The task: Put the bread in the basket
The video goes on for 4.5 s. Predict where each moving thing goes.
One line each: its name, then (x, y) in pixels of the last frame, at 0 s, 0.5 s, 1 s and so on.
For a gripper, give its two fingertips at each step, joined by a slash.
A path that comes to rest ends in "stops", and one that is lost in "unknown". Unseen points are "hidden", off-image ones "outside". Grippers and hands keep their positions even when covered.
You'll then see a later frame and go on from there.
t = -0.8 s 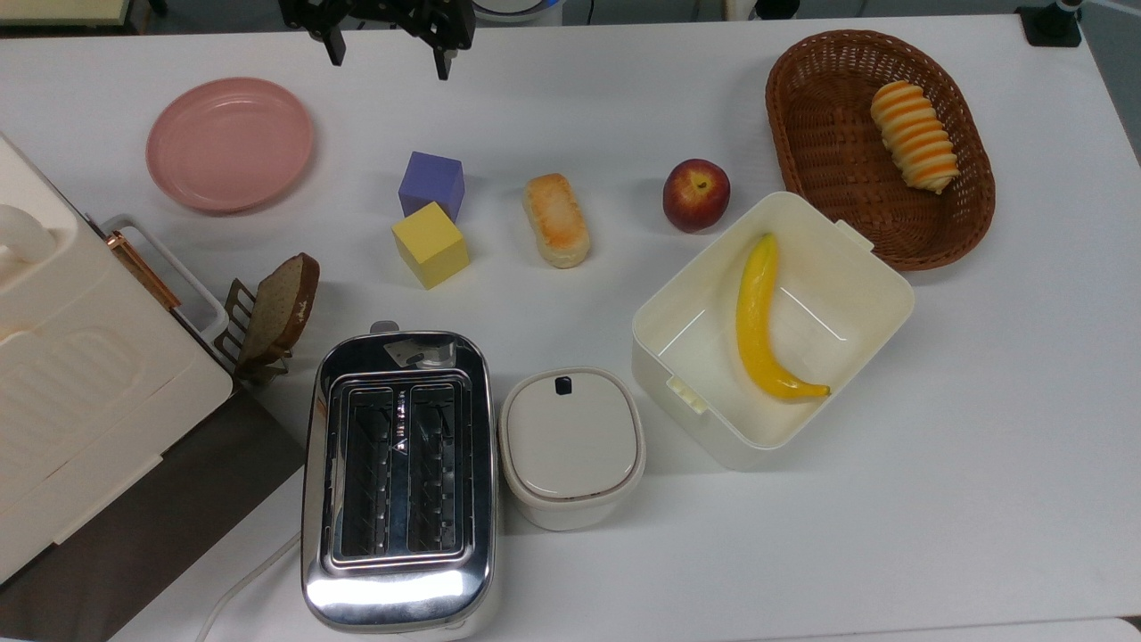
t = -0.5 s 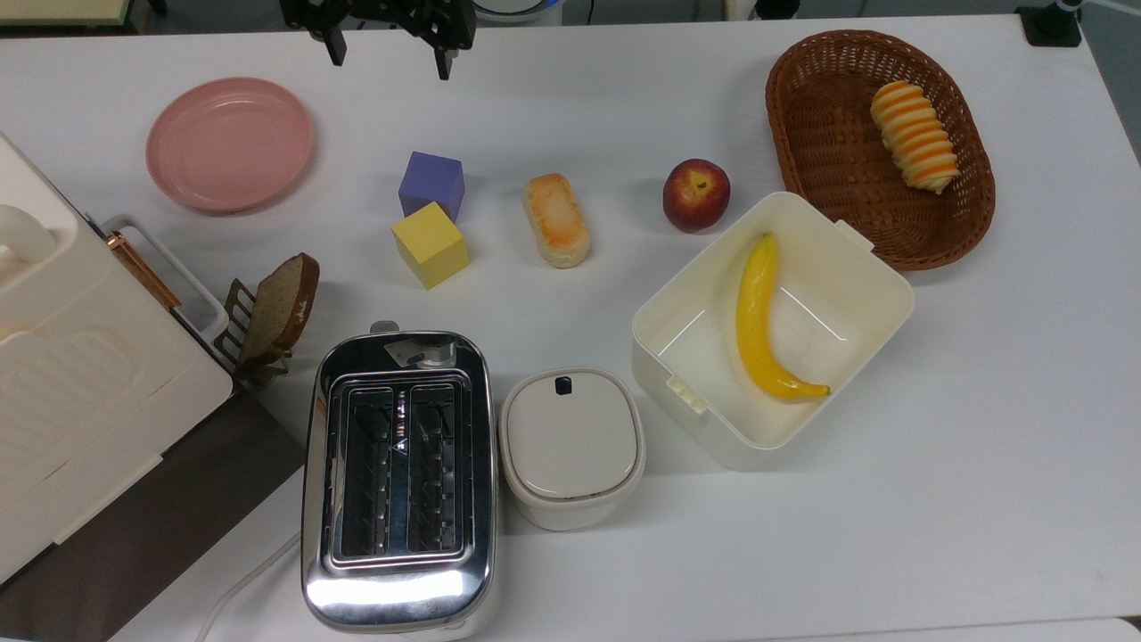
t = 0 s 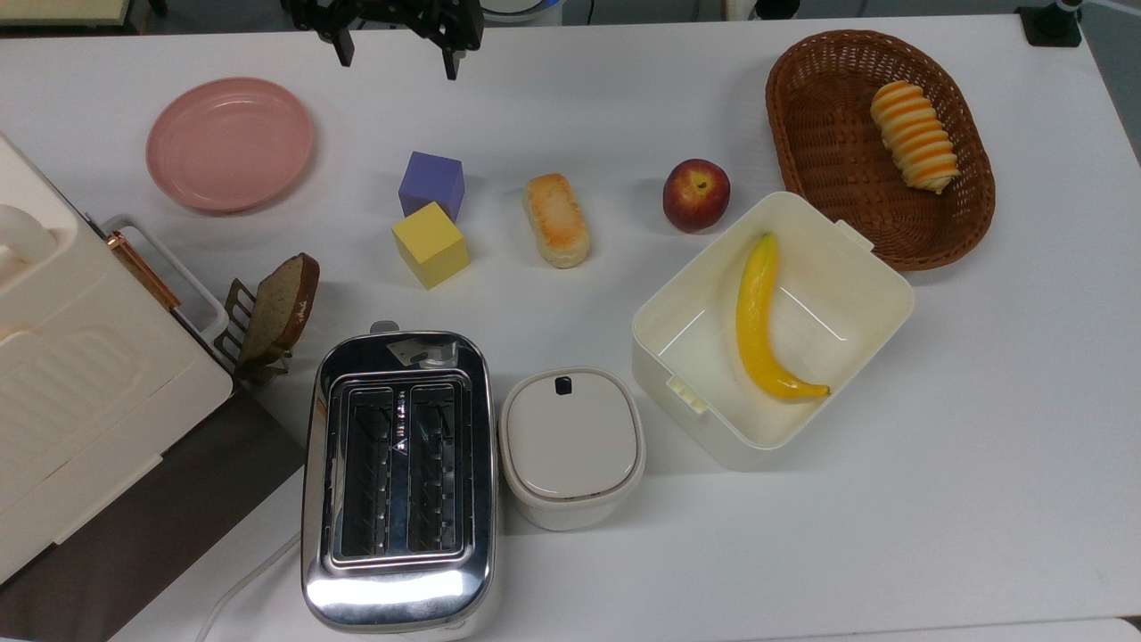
golden bread roll: (558, 219) (558, 219) (558, 219) (570, 218) (570, 219) (624, 184) (742, 150) (851, 138) (866, 151) (866, 152)
gripper: (353, 57)/(448, 70) (436, 108)/(524, 112) (490, 176)/(569, 169) (534, 204)/(603, 191) (547, 205)/(578, 199) (597, 166)/(609, 164) (750, 118)/(771, 115) (791, 122)/(847, 117) (772, 112)/(844, 111) (510, 47)/(605, 63)

